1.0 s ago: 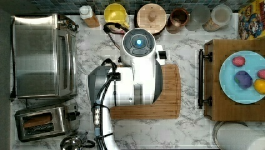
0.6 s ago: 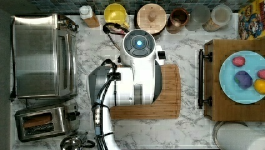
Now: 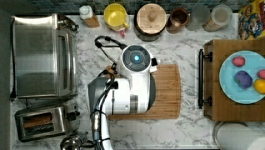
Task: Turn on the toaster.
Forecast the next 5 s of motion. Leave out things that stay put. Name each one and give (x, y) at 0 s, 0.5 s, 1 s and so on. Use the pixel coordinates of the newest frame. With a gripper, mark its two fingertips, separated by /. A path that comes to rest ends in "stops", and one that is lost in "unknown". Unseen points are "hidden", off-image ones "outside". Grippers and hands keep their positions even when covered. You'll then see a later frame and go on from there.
gripper: (128, 77)/(124, 75) (112, 88)/(108, 87) (92, 100)/(88, 100) (86, 111)/(82, 111) (77, 119)/(73, 119) (74, 119)/(71, 120) (72, 119)/(68, 120) (73, 117)/(70, 117) (76, 115)/(73, 116) (78, 113)/(74, 113) (78, 113)/(74, 113)

